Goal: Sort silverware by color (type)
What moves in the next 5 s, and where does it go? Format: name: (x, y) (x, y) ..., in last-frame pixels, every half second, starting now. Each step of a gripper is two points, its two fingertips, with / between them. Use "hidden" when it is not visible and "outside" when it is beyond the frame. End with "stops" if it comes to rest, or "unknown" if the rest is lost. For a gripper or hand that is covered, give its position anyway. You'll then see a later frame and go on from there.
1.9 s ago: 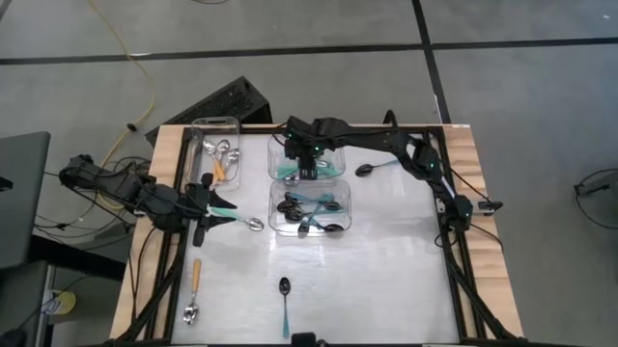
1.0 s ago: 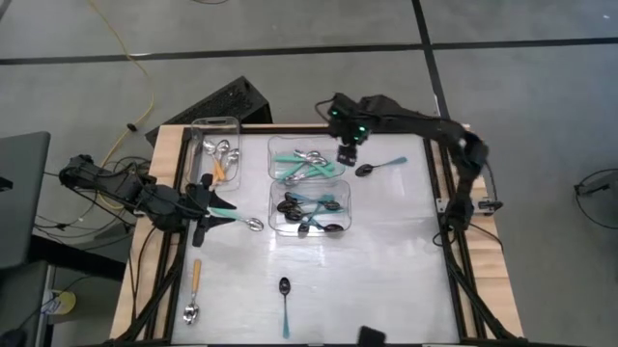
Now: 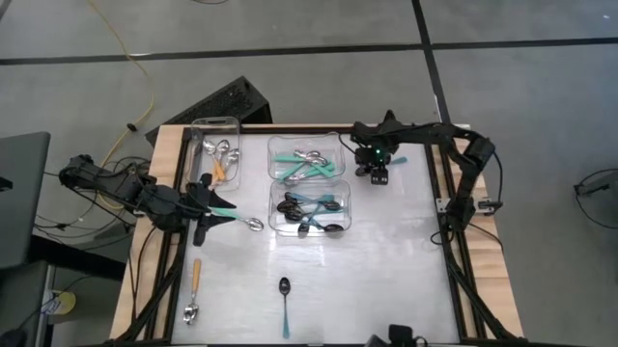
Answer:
black spoon with blue handle: (380, 167) (382, 168) (358, 179) (333, 190) (315, 202) (307, 215) (307, 221) stops
robot's left gripper: (237, 206)/(236, 216) (237, 205)/(236, 215) (236, 206)/(236, 215) (236, 206)/(236, 215) (236, 210)/(235, 219) (236, 212)/(235, 221) (235, 212)/(235, 220) (235, 211)/(235, 220) (235, 219)/(234, 228) (245, 223)/(245, 231) (246, 213)/(247, 221)
robot's right gripper: (378, 175)/(379, 162) (378, 169)/(378, 167) (388, 153)/(388, 153) (352, 170)/(352, 169) (303, 205)/(303, 205) (302, 213)/(302, 213) (303, 215)/(304, 214) (303, 219)/(304, 215) (304, 214)/(305, 208) (317, 233)/(317, 226) (329, 242)/(329, 234)

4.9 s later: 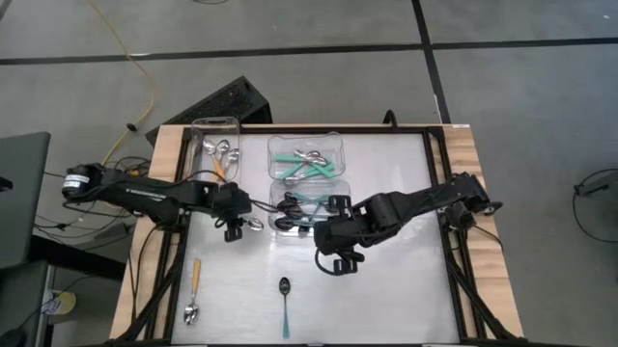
silver spoon with mint handle: (238, 218) (238, 218) (237, 219) (246, 199) (270, 170) (295, 157) (301, 157) stops
robot's left gripper: (246, 212)/(247, 220) (245, 218)/(245, 226) (247, 220)/(247, 220) (248, 214)/(248, 214) (282, 172)/(282, 172) (308, 154)/(308, 154) (312, 155)/(312, 156) (300, 153)/(302, 160) (269, 190)/(269, 199) (243, 213)/(241, 222) (238, 213)/(237, 222)
robot's right gripper: (327, 241)/(327, 234) (335, 237)/(334, 229) (347, 232)/(347, 225) (366, 218)/(367, 211) (363, 210)/(364, 204) (359, 212)/(361, 205) (360, 212)/(361, 205) (357, 214)/(358, 208) (319, 251)/(318, 244) (294, 302)/(289, 297) (288, 308)/(282, 304)

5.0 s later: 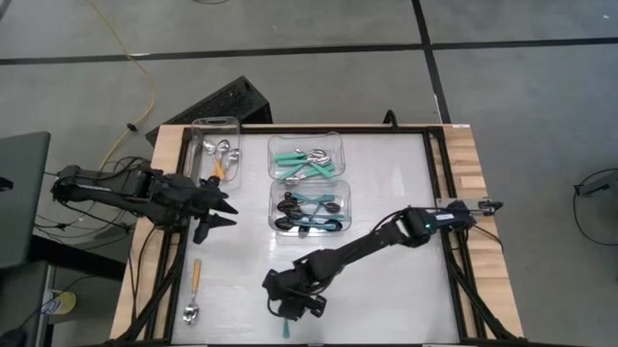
black spoon with blue handle: (285, 307) (285, 307) (285, 307) (287, 295) (290, 280) (293, 265) (305, 221) (311, 215) stops
robot's left gripper: (238, 213)/(237, 222) (238, 211)/(238, 219) (238, 211)/(238, 219) (238, 210)/(238, 219) (238, 210)/(238, 219) (238, 210)/(238, 219) (236, 221)/(235, 229) (237, 228)/(236, 236) (238, 227)/(236, 236) (237, 232)/(237, 240) (219, 261)/(222, 268)
robot's right gripper: (288, 308)/(282, 304) (285, 305)/(279, 304) (286, 304)/(280, 303) (289, 304)/(283, 302) (292, 299)/(291, 299) (294, 277)/(294, 277) (298, 212)/(298, 211) (307, 206)/(307, 206) (315, 210)/(315, 205) (313, 208)/(312, 202) (322, 234)/(320, 228)

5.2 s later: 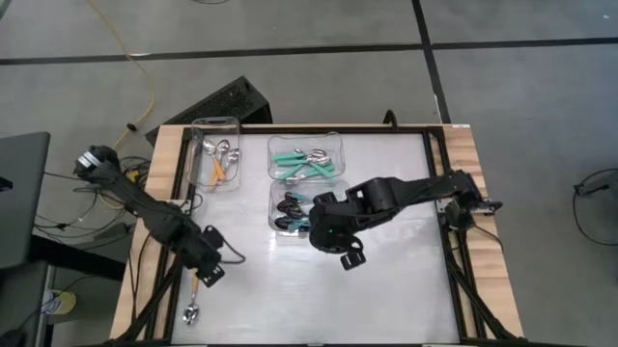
silver spoon with orange handle: (194, 292) (195, 292) (195, 293) (195, 293) (196, 282) (206, 233) (216, 184) (217, 151) (217, 148) (219, 154) (219, 157)
robot's left gripper: (206, 271)/(211, 277) (193, 277)/(201, 283) (191, 279)/(198, 287) (193, 283)/(201, 290) (198, 284)/(200, 286) (220, 270)/(221, 271) (219, 194)/(220, 195) (212, 143)/(213, 144) (213, 146)/(217, 148) (215, 143)/(224, 148) (245, 154)/(247, 164)
robot's right gripper: (325, 242)/(323, 236) (329, 253)/(326, 247) (334, 265)/(330, 259) (334, 266)/(330, 260) (336, 270)/(333, 264) (341, 269)/(338, 263) (344, 259)/(340, 253) (349, 220)/(346, 214) (362, 204)/(360, 198) (369, 209)/(367, 203) (369, 206)/(368, 200)

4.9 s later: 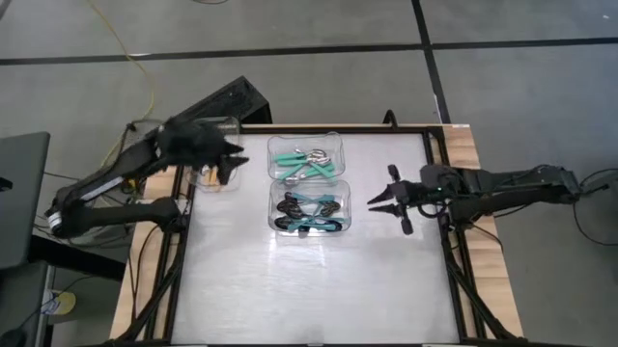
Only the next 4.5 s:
robot's left gripper: (244, 149)/(249, 157) (241, 179)/(240, 191) (245, 188)/(244, 200) (246, 193)/(245, 204) (244, 188)/(245, 198) (241, 192)/(242, 203) (242, 197)/(242, 209) stops
robot's right gripper: (368, 211)/(367, 205) (372, 192)/(372, 187) (372, 195)/(373, 194) (379, 193)/(379, 193) (385, 192)/(385, 192) stops

